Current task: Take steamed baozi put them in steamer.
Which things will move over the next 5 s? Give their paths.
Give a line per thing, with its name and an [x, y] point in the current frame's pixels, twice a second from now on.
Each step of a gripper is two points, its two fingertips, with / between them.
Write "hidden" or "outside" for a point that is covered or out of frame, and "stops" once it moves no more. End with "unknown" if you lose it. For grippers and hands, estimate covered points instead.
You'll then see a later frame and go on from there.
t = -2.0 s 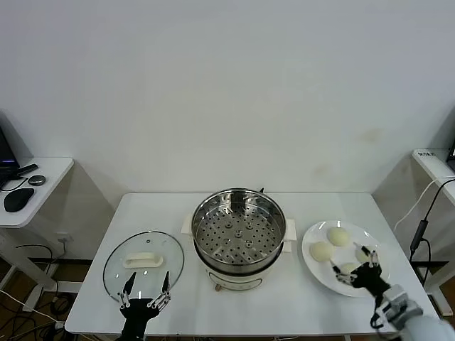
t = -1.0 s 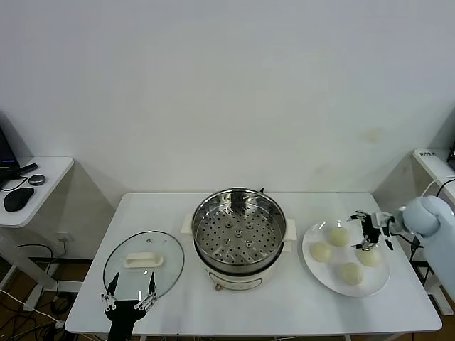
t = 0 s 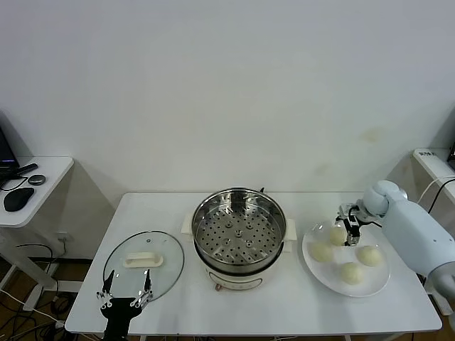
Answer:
white baozi: [338, 237] [339, 236] [339, 227] [308, 185] [258, 188] [236, 207] [232, 208] stops
robot's left gripper: [113, 271]/[147, 270] [113, 272]/[147, 271] [113, 269]/[147, 269] [114, 264]/[149, 264] [106, 261]/[142, 261] [99, 261]/[136, 260] [100, 262]/[137, 260] [103, 262]/[139, 260] [104, 258]/[140, 257] [100, 257]/[136, 256] [96, 259]/[133, 258]
robot's right gripper: [336, 225]/[342, 246] [336, 229]/[340, 244] [335, 220]/[338, 229] [296, 173]/[301, 183] [238, 193]/[249, 201] [232, 211]/[244, 215] [223, 208]/[241, 212] [229, 197]/[254, 207] [296, 199]/[312, 222] [324, 227]/[334, 252] [326, 237]/[335, 261]

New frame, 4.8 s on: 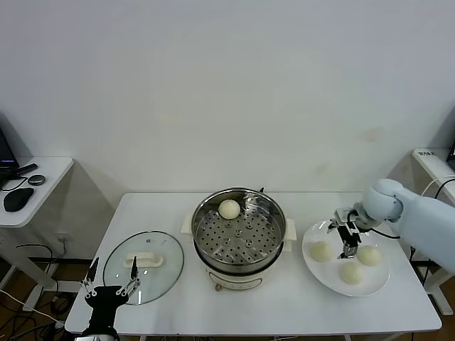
white baozi: [321, 251] [321, 251] [320, 251] [321, 248] [300, 211] [261, 205] [226, 220] [214, 228] stops
robot's left gripper: [97, 258]/[134, 257] [94, 260]/[131, 258] [94, 259]/[131, 258] [96, 258]/[133, 257] [101, 253]/[137, 252] [97, 251]/[133, 250] [93, 252]/[129, 251] [93, 251]/[129, 250] [93, 248]/[130, 248] [98, 249]/[134, 249] [99, 249]/[135, 250]
robot's right gripper: [328, 234]/[337, 259] [322, 238]/[330, 262] [317, 241]/[323, 260] [322, 241]/[325, 253] [307, 197]/[311, 210] [251, 199]/[254, 213] [222, 216]/[223, 230] [211, 222]/[212, 240] [228, 207]/[232, 233] [304, 212]/[314, 239] [360, 254]/[371, 282]

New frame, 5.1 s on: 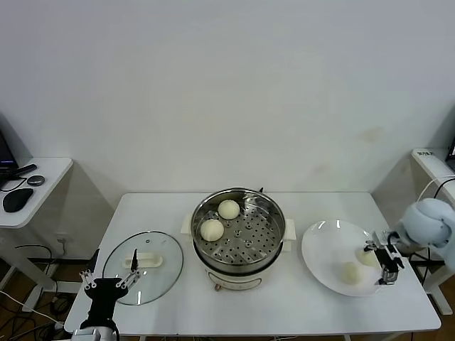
white baozi: [351, 273] [351, 273] [351, 273] [323, 239] [295, 206] [261, 211] [238, 236] [238, 247] stops
robot's left gripper: [98, 250]/[134, 250] [95, 251]/[132, 251] [94, 251]/[131, 251] [95, 248]/[132, 248] [94, 245]/[131, 244] [89, 245]/[127, 244] [87, 246]/[126, 244] [87, 247]/[125, 245] [88, 246]/[126, 245] [93, 245]/[130, 245] [98, 246]/[134, 247]
robot's right gripper: [363, 256]/[374, 284] [355, 257]/[364, 284] [348, 260]/[353, 282] [346, 252]/[350, 268] [306, 190]/[311, 205] [240, 209]/[252, 222] [228, 235]/[244, 243] [230, 249]/[248, 253] [226, 235]/[254, 242] [275, 198]/[293, 221] [337, 219]/[345, 244]

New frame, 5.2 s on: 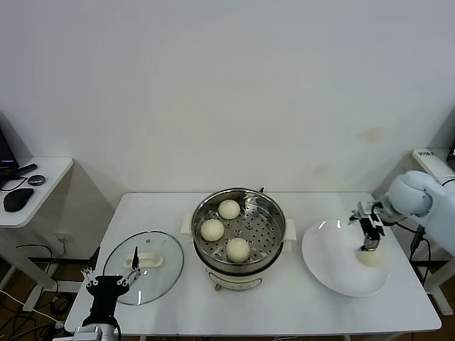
white baozi: [368, 256] [368, 256] [369, 255] [369, 251] [347, 228] [294, 203] [260, 214] [259, 225] stops
robot's left gripper: [98, 247]/[135, 247] [95, 248]/[132, 249] [95, 249]/[132, 249] [95, 249]/[132, 249] [97, 246]/[134, 246] [96, 245]/[133, 246] [89, 248]/[127, 247] [90, 247]/[128, 247] [92, 246]/[130, 245] [94, 243]/[131, 243] [98, 240]/[136, 240]
robot's right gripper: [350, 225]/[358, 250] [362, 236]/[371, 261] [364, 242]/[371, 265] [364, 248]/[368, 261] [348, 222]/[352, 234] [283, 192]/[286, 205] [257, 212]/[260, 225] [257, 219]/[259, 232] [256, 212]/[259, 234] [263, 200]/[263, 228] [271, 170]/[257, 198]

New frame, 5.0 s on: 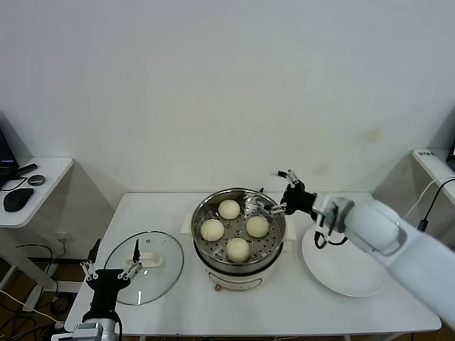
glass lid with cream handle: [144, 267] [144, 267] [144, 267] [144, 267] [143, 267] [141, 265] [136, 262] [130, 247] [150, 227] [201, 221] [232, 224]
robot's left gripper: [98, 240]/[136, 240] [100, 246]/[137, 247] [105, 254]/[131, 267] [134, 255]/[143, 273] [136, 239]/[140, 256] [136, 236]/[139, 247] [134, 237]/[135, 240] [112, 221]/[114, 223] [138, 194]/[140, 197] [194, 188]/[195, 191] [226, 193]/[226, 196]
robot's right gripper: [271, 170]/[257, 198] [323, 200]/[294, 216] [390, 246]/[354, 249] [410, 257]/[372, 255] [411, 259]/[372, 257] [409, 260]/[370, 257] [404, 257]/[366, 256] [391, 258]/[354, 259] [372, 263]/[338, 265] [356, 263]/[323, 267] [352, 264]/[319, 268]

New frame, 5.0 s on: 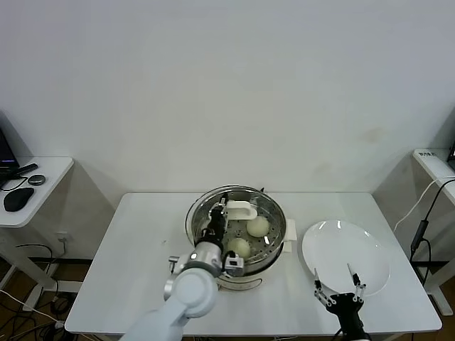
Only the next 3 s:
robot's left gripper: [226, 193]/[226, 196] [235, 196]/[235, 199] [233, 198]/[233, 200] [232, 196]/[233, 202] [219, 201]/[235, 221] [167, 236]/[201, 249] [135, 288]/[169, 288]
robot's right gripper: [352, 264]/[319, 268] [353, 264]/[321, 268] [352, 265]/[320, 269] [351, 265]/[319, 269] [346, 266]/[314, 271] [336, 272]/[306, 281] [339, 284]/[309, 292]

